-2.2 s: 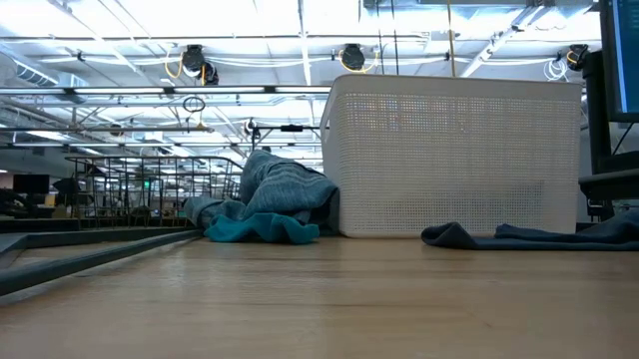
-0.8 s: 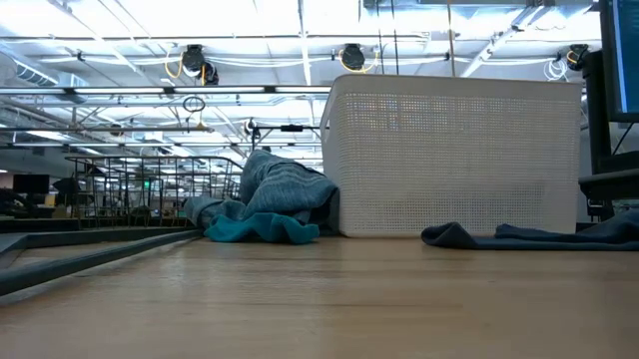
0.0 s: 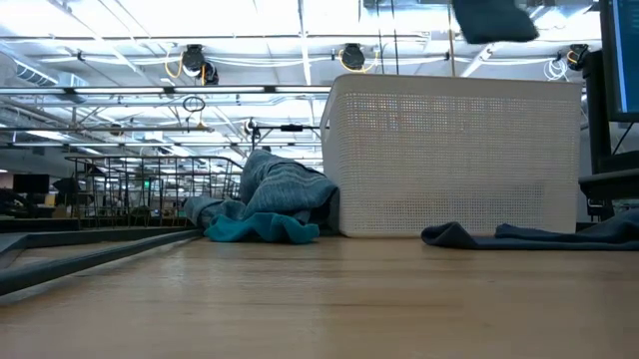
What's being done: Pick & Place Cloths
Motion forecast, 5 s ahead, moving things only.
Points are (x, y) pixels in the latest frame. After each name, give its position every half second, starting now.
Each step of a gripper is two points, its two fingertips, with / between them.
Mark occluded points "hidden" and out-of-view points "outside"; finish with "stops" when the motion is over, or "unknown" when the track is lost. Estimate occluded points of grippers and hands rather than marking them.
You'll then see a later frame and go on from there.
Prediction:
gray-blue ribbed sock: (492, 14) (442, 29) (401, 43) (392, 56) (392, 63) (366, 67) (341, 70) (297, 62) (242, 46) (211, 53) (197, 81)
robot's left gripper: outside outside outside outside outside outside outside outside outside outside (199, 42)/(200, 42)

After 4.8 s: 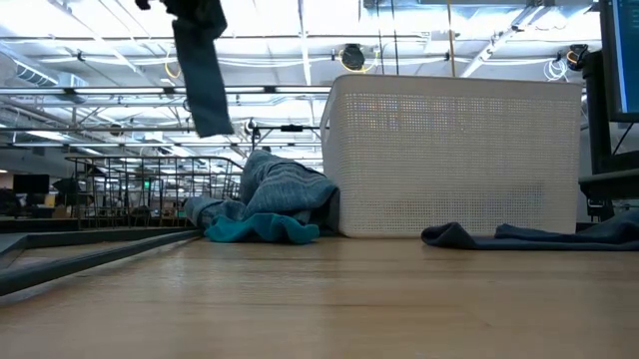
gray-blue ribbed sock: (203, 66) (189, 104) (197, 150) (184, 171) (171, 191) (158, 212) stops
robot's left gripper: (210, 28)/(210, 28) (202, 71)/(202, 71) (208, 118)/(209, 118) (197, 139)/(200, 139) (184, 141)/(195, 142) (206, 106)/(219, 101) (241, 43)/(241, 42) outside (236, 0)/(236, 0) outside outside

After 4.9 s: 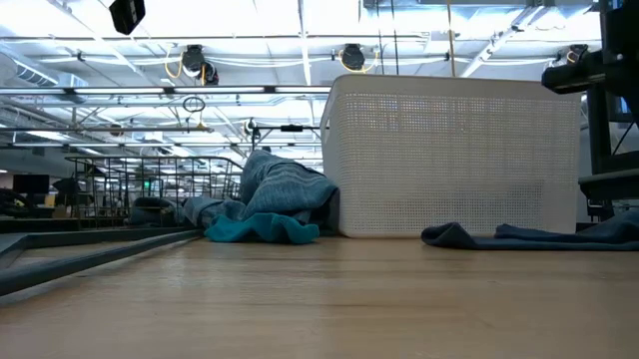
dark navy sock: (554, 235) (554, 235) (554, 235) (554, 235) (554, 235) (557, 237) (560, 238) (563, 239) (539, 179) (488, 99) (428, 35)
robot's right gripper: outside outside outside/(620, 152) outside/(591, 188) outside/(614, 206) outside/(621, 236) outside outside (621, 170)/(619, 170) outside outside

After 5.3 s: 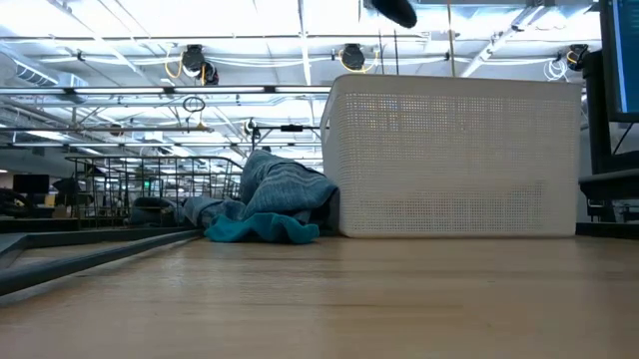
dark navy sock: (394, 8) (404, 11) (413, 17) (416, 23) (398, 26) (362, 30) (300, 34) (242, 39) (203, 57) (197, 96) (195, 137)
robot's left gripper: outside outside outside outside outside outside outside outside (207, 29)/(207, 29) (209, 77)/(210, 77) (211, 118)/(211, 118)

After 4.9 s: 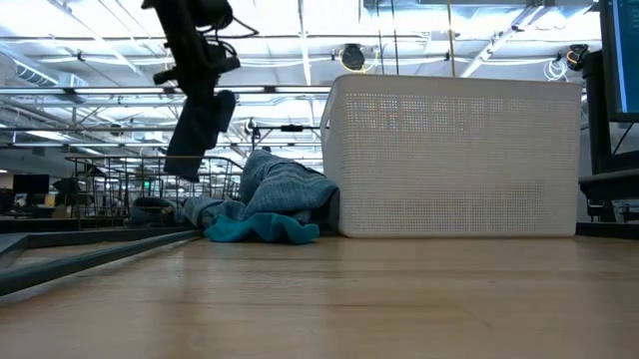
dark navy sock: (198, 132) (180, 153) (165, 165) (170, 176) (183, 196) stops
robot's left gripper: (210, 112)/(210, 112) (195, 134)/(195, 134) (181, 153)/(181, 153) (179, 154)/(182, 154) (174, 153)/(187, 154) (221, 90)/(227, 84) (240, 27)/(240, 25) (257, 83)/(257, 81) (286, 151)/(288, 144) (278, 203)/(280, 206) (268, 238)/(270, 242)

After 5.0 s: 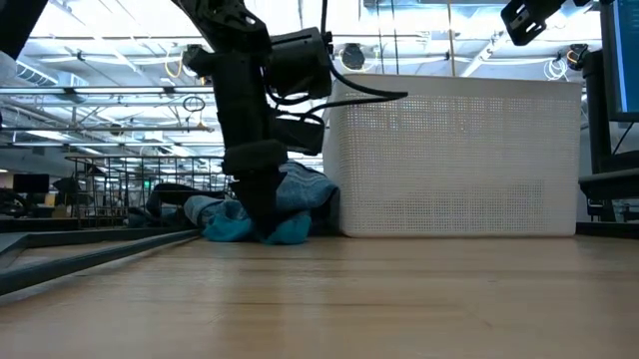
teal sock: (259, 229) (252, 221) hidden hidden hidden hidden (250, 77) (228, 112) (207, 147) (197, 171) (200, 175)
robot's left gripper: (268, 238)/(270, 242) (269, 235)/(269, 235) (300, 21)/(300, 20) outside outside outside (265, 60)/(265, 60) (219, 112)/(219, 112) (209, 150)/(209, 150) (211, 169)/(212, 168) (211, 169)/(216, 168)

